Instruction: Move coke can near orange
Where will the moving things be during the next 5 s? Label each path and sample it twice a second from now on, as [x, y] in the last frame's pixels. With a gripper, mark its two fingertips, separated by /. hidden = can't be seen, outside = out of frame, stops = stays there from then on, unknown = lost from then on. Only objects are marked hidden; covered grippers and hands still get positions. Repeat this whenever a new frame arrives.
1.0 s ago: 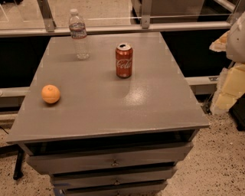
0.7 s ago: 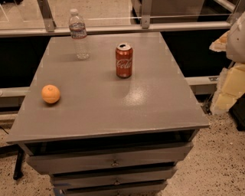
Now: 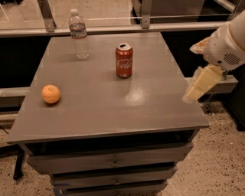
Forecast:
red coke can: [124, 60] [124, 60] [124, 60] [124, 60] [124, 60] [122, 60] [118, 60] [106, 60] [89, 67] [79, 74] [73, 75]
robot gripper with yellow fingers: [186, 100]/[191, 49] [167, 93]/[175, 49] [148, 87]/[160, 50] [134, 83]/[148, 50] [122, 79]/[136, 51] [113, 74]/[125, 51] [109, 66]/[117, 52] [97, 67]/[106, 53] [79, 74]/[89, 60] [69, 81]/[79, 65] [64, 83]/[73, 67]

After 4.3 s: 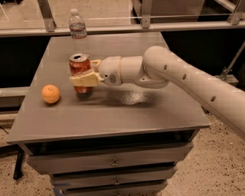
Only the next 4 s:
red coke can: [81, 73] [75, 75] [70, 77] [66, 77] [65, 76] [67, 78] stops
robot gripper with yellow fingers: [71, 80]/[81, 65] [65, 82]/[75, 66] [60, 85]/[70, 68] [56, 86]/[65, 69] [56, 85]/[65, 67] [61, 96]/[69, 61] [68, 98]/[74, 58] [88, 88]/[90, 47] [113, 73]/[115, 31]

